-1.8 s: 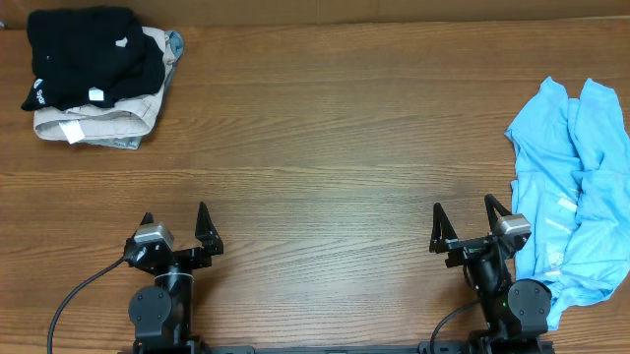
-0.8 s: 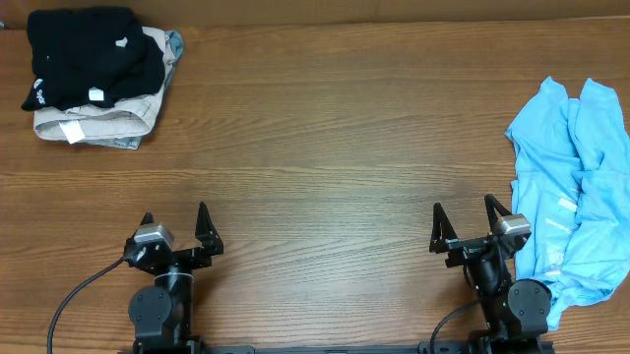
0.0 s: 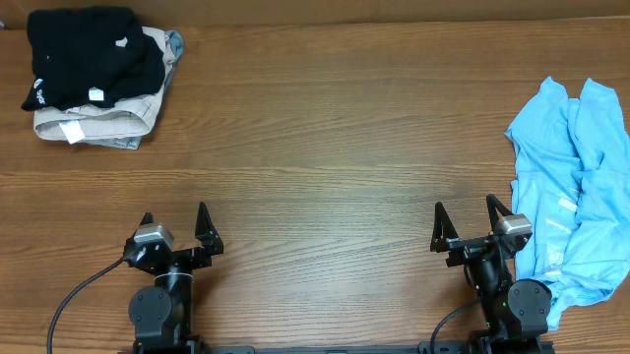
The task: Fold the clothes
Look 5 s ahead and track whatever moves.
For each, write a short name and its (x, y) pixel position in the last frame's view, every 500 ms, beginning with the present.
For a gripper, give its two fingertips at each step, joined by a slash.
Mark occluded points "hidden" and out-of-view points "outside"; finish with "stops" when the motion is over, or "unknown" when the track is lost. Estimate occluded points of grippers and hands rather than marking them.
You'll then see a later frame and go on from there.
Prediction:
light blue T-shirt: (573, 195) (573, 195) (573, 195) (573, 195) (573, 195) (573, 195) (565, 192) (527, 178) (487, 167) (445, 160) (428, 157)
robot's left gripper: (152, 216)/(201, 205) (164, 204)/(213, 202) (158, 183)/(212, 180) (167, 153)/(217, 144) (186, 167)/(231, 157) (191, 164)/(234, 154) (191, 164)/(234, 154) (191, 163)/(234, 153) (184, 152)/(228, 142) (181, 113)/(223, 109) (300, 139)/(336, 161)
robot's right gripper: (438, 204)/(487, 197) (435, 206)/(484, 195) (452, 172)/(508, 162) (458, 135)/(509, 144) (503, 151)/(538, 182) (534, 169)/(561, 203) (532, 192)/(543, 208) (509, 185)/(509, 185) (408, 143)/(412, 144) (380, 143)/(397, 148) (489, 128)/(512, 147)

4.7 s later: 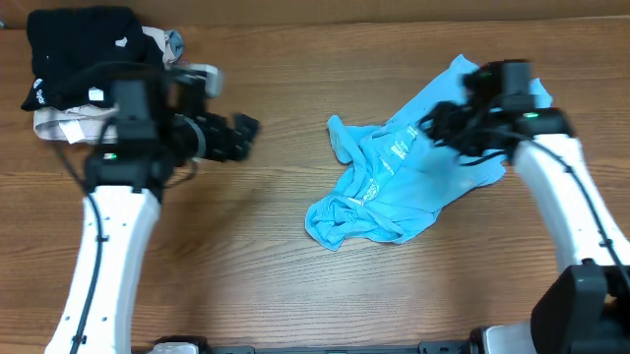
light blue T-shirt: (428, 157) (428, 157) (428, 157) (423, 150) (346, 138) stops
robot's left gripper: (229, 124)/(268, 131) (335, 168)/(365, 193) (329, 206)/(354, 229) (300, 183)/(334, 207) (216, 164)/(258, 172) (311, 86)/(349, 108) (356, 99)/(386, 124) (360, 103)/(386, 121) (360, 111)/(385, 128) (361, 115)/(383, 131) (363, 126)/(371, 131)
robot's right gripper: (428, 124)/(448, 134) (502, 134)/(524, 154) (497, 142)/(519, 162) (497, 142)/(519, 162) (496, 142)/(519, 162) (489, 142)/(513, 162) (493, 140)/(517, 160) stops

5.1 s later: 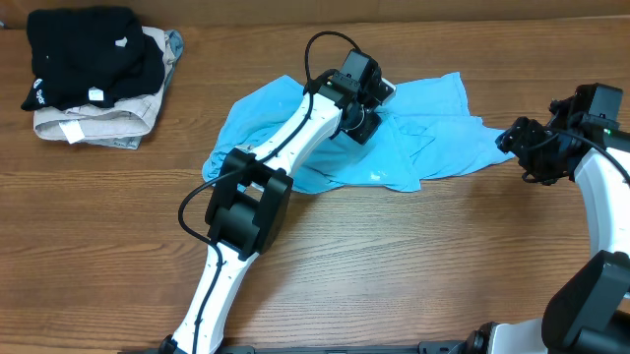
robot's left gripper: (366, 126)/(369, 128) (362, 127)/(362, 127) (356, 103)/(356, 103) (338, 98)/(338, 98) (338, 118)/(339, 118) (288, 123)/(317, 138) (342, 122)/(381, 148) (353, 154)/(378, 176) (359, 157)/(368, 164) (361, 160)/(367, 164) (365, 165)/(373, 170)

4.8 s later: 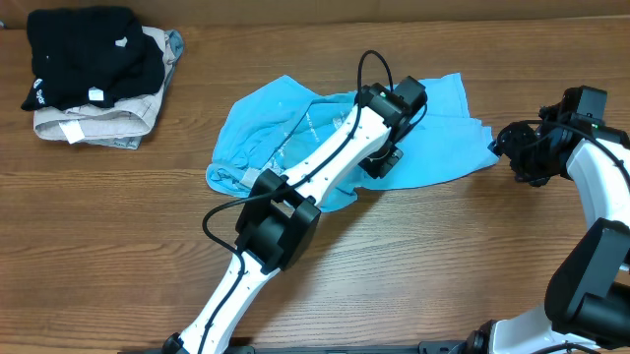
light blue T-shirt: (341, 141) (341, 141) (341, 141) (345, 134) (355, 128) (361, 126) (363, 134) (364, 142) (364, 143) (367, 144) (373, 124)
robot's left gripper: (362, 162)/(374, 171) (365, 165)/(373, 170) (366, 166)/(366, 166) (355, 104)/(355, 104) (342, 66)/(342, 66) (329, 65)/(329, 65) (334, 84)/(335, 84) (334, 106)/(335, 106) (330, 103)/(330, 103) (328, 102)/(328, 102) (277, 70)/(277, 70)
robot's right gripper: (490, 147)/(512, 166) (490, 147)/(512, 166) (490, 148)/(512, 167) (490, 150)/(508, 165) (486, 146)/(503, 160) (485, 137)/(503, 150) (464, 126)/(483, 138) (473, 124)/(495, 135) (477, 128)/(495, 138) (491, 142)/(491, 142) (579, 90)/(579, 90)

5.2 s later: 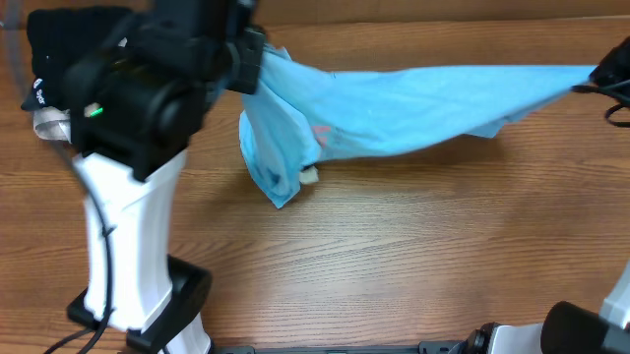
light blue T-shirt: (376, 114) (325, 111) (319, 200) (331, 150) (344, 61) (354, 39) (361, 62) (368, 86) (361, 107) (351, 129) (346, 187)
robot's left gripper: (229, 38)/(229, 38) (49, 27)/(49, 27) outside outside outside outside outside (162, 41)/(162, 41) (172, 70)/(172, 70) (106, 43)/(106, 43) (25, 99)/(26, 99)
robot's right gripper: (610, 66)/(610, 66) outside outside outside outside outside outside outside outside outside outside

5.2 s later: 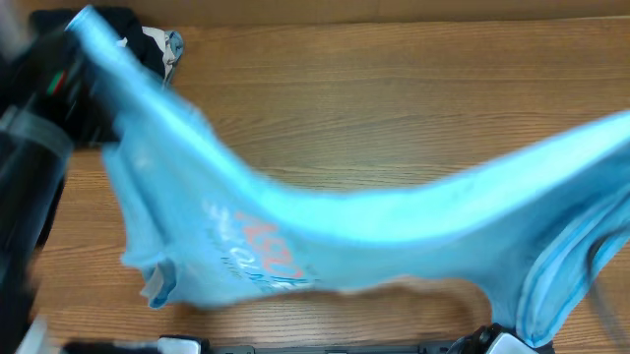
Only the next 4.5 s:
light blue T-shirt: (345, 214) (363, 106) (345, 2) (364, 41) (377, 73) (385, 120) (380, 158) (379, 170) stops
robot's left gripper: (94, 18)/(94, 18) outside outside outside (187, 42)/(187, 42) (220, 111)/(220, 111) (204, 193)/(205, 193) (232, 190)/(233, 190) (212, 160)/(212, 160) (210, 132)/(210, 132)
robot's right gripper: outside outside outside outside (613, 48)/(613, 48) (608, 118)/(609, 119) (573, 216)/(573, 217) (560, 231)/(560, 231) (547, 225)/(547, 225) (543, 217)/(543, 217)

